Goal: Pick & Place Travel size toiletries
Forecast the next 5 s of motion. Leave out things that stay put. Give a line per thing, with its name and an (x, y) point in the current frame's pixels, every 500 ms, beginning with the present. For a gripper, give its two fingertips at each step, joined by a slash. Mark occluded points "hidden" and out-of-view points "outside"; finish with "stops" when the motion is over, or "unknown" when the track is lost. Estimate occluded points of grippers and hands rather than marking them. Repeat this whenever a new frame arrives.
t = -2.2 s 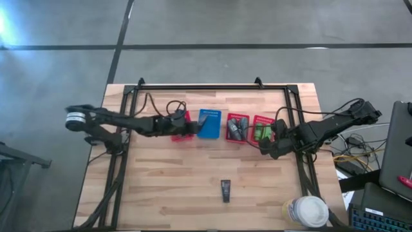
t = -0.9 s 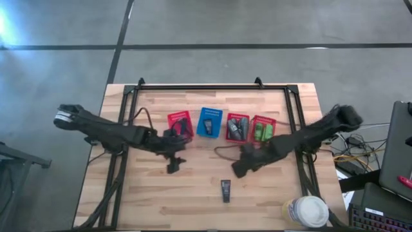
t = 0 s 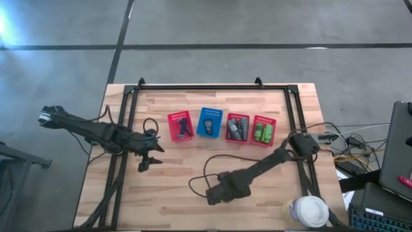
dark gray toiletry tube: hidden hidden (211, 186) (206, 182) (207, 181) (208, 176) (207, 153) (207, 124) (210, 121) (212, 122) (214, 124)
robot's left gripper: (164, 151)/(163, 162) (169, 154)/(166, 165) (183, 156)/(178, 165) (197, 165)/(192, 174) (205, 172)/(201, 177) (203, 174)/(203, 175) (203, 156)/(203, 156) (203, 121)/(203, 121) (207, 122)/(210, 124) (199, 153)/(199, 158) (183, 80)/(185, 84)
robot's right gripper: (220, 201)/(233, 199) (225, 202)/(229, 200) (215, 198)/(218, 195) (211, 193)/(214, 190) (212, 191)/(214, 187) (214, 187)/(216, 183) (228, 166)/(237, 156) (250, 133)/(265, 128) (251, 135)/(265, 128) (233, 165)/(236, 153) (226, 95)/(232, 86)

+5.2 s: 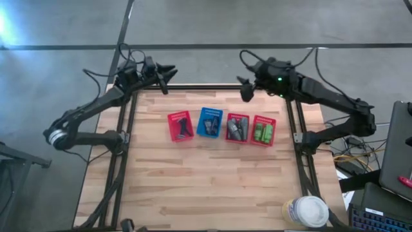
robot's left gripper: (175, 67)/(178, 71) (169, 62)/(171, 66) (161, 70)/(164, 75) (125, 71)/(130, 74) (118, 78)/(123, 80) (122, 85)/(127, 86) (127, 89)/(131, 91) (126, 91)/(131, 92) (126, 90)/(131, 91) (123, 90)/(128, 91) (121, 90)/(125, 90)
robot's right gripper: (236, 79)/(244, 70) (252, 73)/(261, 63) (251, 73)/(258, 64) (252, 74)/(261, 63) (285, 54)/(300, 45) (285, 52)/(302, 44) (285, 53)/(300, 45) (280, 57)/(297, 48) (281, 60)/(297, 51) stops

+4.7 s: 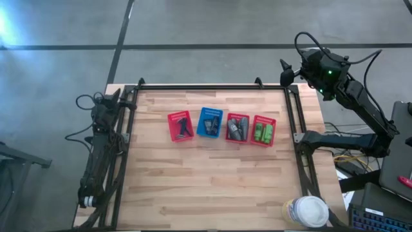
robot's right gripper: (280, 61)/(296, 51) (286, 61)/(303, 52) (293, 65)/(310, 56) (284, 85)/(296, 74) (298, 80)/(316, 73) (295, 84)/(311, 80) (292, 87)/(308, 84) stops

